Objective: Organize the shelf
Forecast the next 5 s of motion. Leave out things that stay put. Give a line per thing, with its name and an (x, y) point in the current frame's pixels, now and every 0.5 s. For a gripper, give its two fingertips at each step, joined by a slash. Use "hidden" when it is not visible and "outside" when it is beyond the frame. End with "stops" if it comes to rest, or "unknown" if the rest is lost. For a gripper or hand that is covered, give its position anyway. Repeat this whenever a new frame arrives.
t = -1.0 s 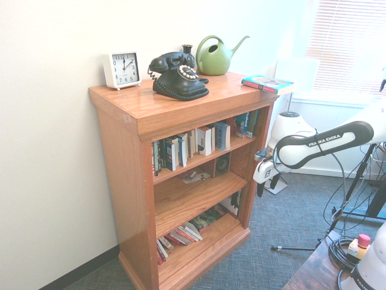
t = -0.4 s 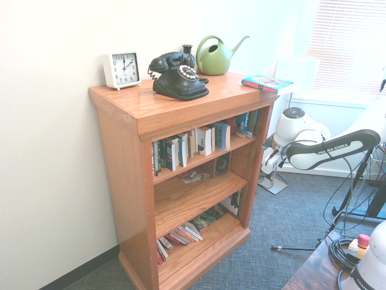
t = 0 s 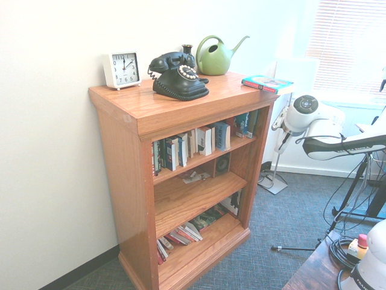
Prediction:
teal and red paperback book: (268, 85) (268, 85) (268, 85) (268, 85) (268, 85) (268, 84) (268, 83) (270, 80) (283, 77) (297, 90) (295, 117)
robot gripper: (278, 146)/(280, 133) (286, 119)/(290, 103) (283, 104)/(288, 88) (275, 99)/(280, 84) (271, 97)/(276, 82) (272, 92)/(274, 86) (271, 90)/(273, 84) (273, 87)/(275, 81) (284, 83)/(287, 78) (297, 95)/(301, 91) (297, 121)/(301, 117)

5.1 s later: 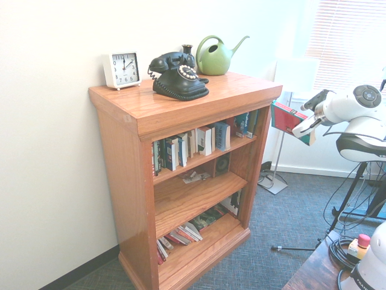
teal and red paperback book: (293, 123) (278, 140) (268, 144) (253, 139) (242, 139) (237, 139) (234, 137) (232, 135) stops
thin red book: hidden hidden hidden hidden hidden hidden hidden hidden hidden (243, 141) (236, 163)
robot gripper: (294, 126)/(299, 123) (280, 143)/(285, 140) (269, 146)/(274, 143) (253, 142)/(258, 139) (241, 142)/(246, 139) (234, 143)/(239, 140) (231, 140)/(237, 137) (229, 135)/(235, 133) (229, 134)/(235, 131) (226, 135)/(239, 129) (229, 141)/(245, 133)

